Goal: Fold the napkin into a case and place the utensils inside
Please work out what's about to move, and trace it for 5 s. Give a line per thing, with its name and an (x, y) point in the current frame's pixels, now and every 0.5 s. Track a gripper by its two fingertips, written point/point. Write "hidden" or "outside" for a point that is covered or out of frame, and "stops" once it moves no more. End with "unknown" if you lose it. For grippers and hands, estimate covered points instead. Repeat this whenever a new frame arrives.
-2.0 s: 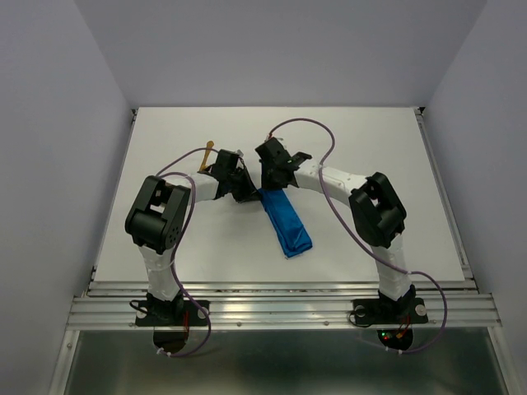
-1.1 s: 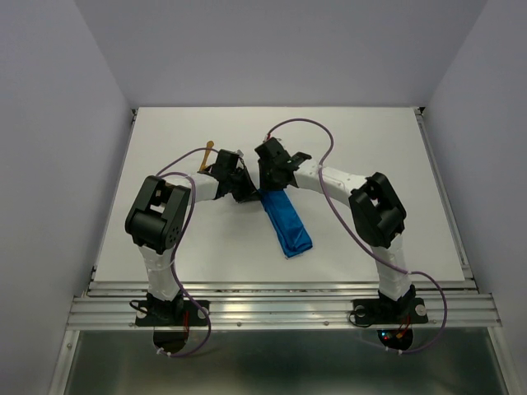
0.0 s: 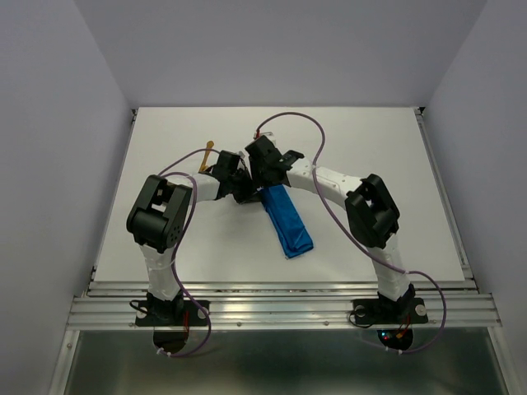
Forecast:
robot's right gripper: (258, 183)/(269, 181) (260, 183)/(273, 181) (260, 185)/(273, 183) (258, 187)/(271, 185) (265, 197)/(277, 194) (267, 196)/(279, 193) (271, 196)/(281, 193) (270, 188)/(280, 187) (272, 188)/(278, 188) stops

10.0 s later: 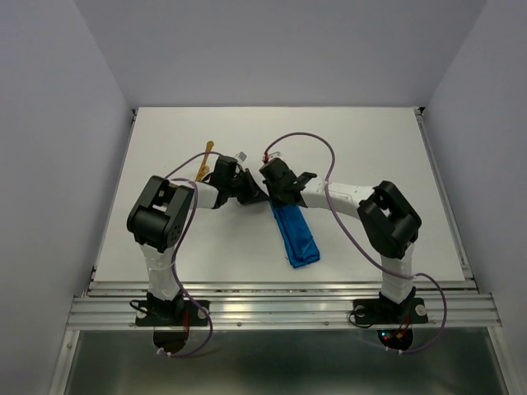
blue folded napkin: (296, 232) (296, 239) (297, 241) (298, 243) (297, 243) (293, 245) (294, 245) (295, 245) (296, 245) (298, 246) (300, 248)
robot's left gripper: (268, 198)/(268, 198) (263, 205)/(263, 205) (271, 219)/(274, 218) (276, 211)/(276, 211) (277, 208)/(277, 208) (264, 215)/(264, 215) (267, 218)/(269, 217) (267, 223)/(274, 224) (270, 221)/(275, 222) (274, 220)/(274, 220) (277, 220)/(277, 220)
robot's right gripper: (278, 200)/(278, 200) (278, 208)/(278, 208) (278, 208)/(278, 208) (279, 210)/(279, 210) (279, 210)/(279, 210) (275, 211)/(275, 211) (272, 214)/(272, 214) (272, 215)/(272, 215) (274, 213)/(274, 213) (274, 213)/(274, 213) (279, 217)/(279, 217)

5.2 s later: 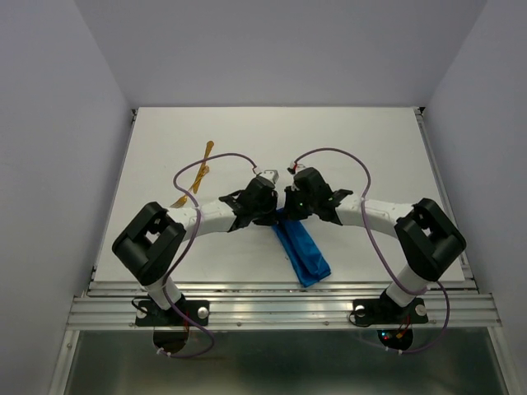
robot's right gripper: (280, 216)/(280, 216) (283, 222)/(283, 222) (283, 224)/(283, 224) (281, 219)/(281, 219) (278, 219)/(286, 219) (288, 214)/(288, 214) (290, 222)/(290, 222) (283, 224)/(283, 224) (283, 223)/(283, 223) (289, 232)/(299, 229) (291, 241)/(300, 238)

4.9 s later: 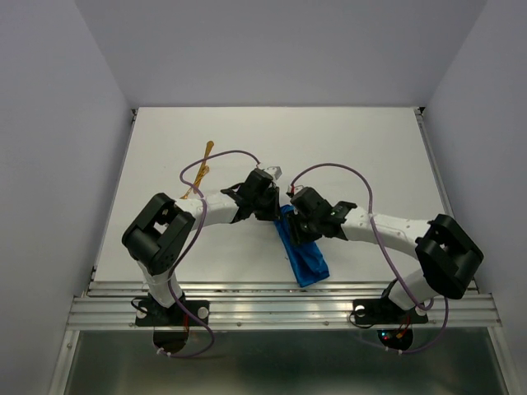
blue folded napkin: (301, 247) (301, 247) (299, 247) (297, 246) (293, 245) (288, 242) (285, 237) (284, 233) (282, 228) stops
robot's left gripper: (282, 218)/(282, 218) (282, 218)/(282, 218) (283, 218)/(283, 218) (282, 217)/(282, 217) (282, 217)/(282, 217) (271, 215)/(286, 216) (264, 206)/(278, 206) (265, 223)/(265, 223) (273, 228)/(273, 228) stops
robot's right gripper: (291, 241)/(300, 238) (295, 242)/(300, 240) (297, 241)/(297, 241) (290, 237)/(290, 237) (287, 238)/(287, 238) (285, 236)/(285, 236) (282, 231)/(282, 231) (282, 227)/(282, 227) (278, 219)/(278, 219) stops

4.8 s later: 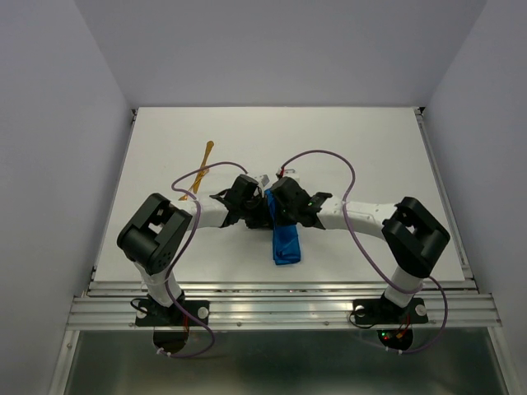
robot's left gripper: (275, 227)/(275, 227) (275, 227)/(275, 227) (272, 227)/(272, 227) (267, 235)/(267, 235) (274, 235)/(274, 235) (276, 238)/(276, 238) (276, 240)/(276, 240) (277, 241)/(277, 241) (277, 241)/(277, 241) (275, 242)/(275, 242) (270, 244)/(270, 244)
robot's right gripper: (277, 218)/(277, 218) (272, 220)/(279, 219) (276, 209)/(286, 208) (282, 231)/(295, 228) (285, 243)/(295, 238) (289, 244)/(293, 241) (291, 241)/(291, 241) (286, 238)/(286, 238) (282, 239)/(282, 239) (275, 241)/(281, 239) (268, 228)/(285, 223)

